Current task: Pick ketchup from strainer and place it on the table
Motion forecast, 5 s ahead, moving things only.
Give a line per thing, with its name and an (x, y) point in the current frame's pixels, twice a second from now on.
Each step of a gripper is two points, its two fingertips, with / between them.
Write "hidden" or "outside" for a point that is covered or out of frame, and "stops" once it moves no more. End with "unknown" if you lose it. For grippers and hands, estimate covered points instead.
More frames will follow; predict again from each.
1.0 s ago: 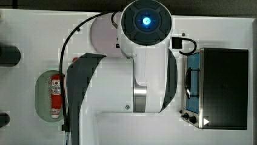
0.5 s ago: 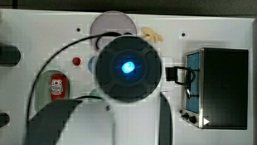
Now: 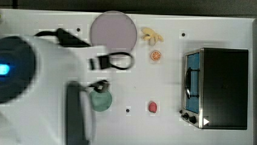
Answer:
red ketchup bottle: hidden (58, 95) (58, 95) (58, 95) (58, 95) (58, 95) hidden (52, 95) (49, 77) (102, 53) hidden
gripper: (98, 82)/(73, 67) (55, 93)/(31, 87) (42, 97)/(19, 95) (57, 101)/(38, 100) (61, 98)/(43, 97) (65, 90)/(48, 88) (59, 90)/(47, 89) (55, 93)/(42, 90) (49, 78)/(34, 75) (108, 59)/(93, 55) (166, 63)/(153, 56)

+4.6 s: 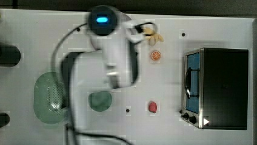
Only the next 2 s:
gripper: (128, 58)/(114, 53) (171, 65)/(158, 58) (156, 75)/(144, 70) (138, 85)/(126, 81) (143, 82)/(127, 76)

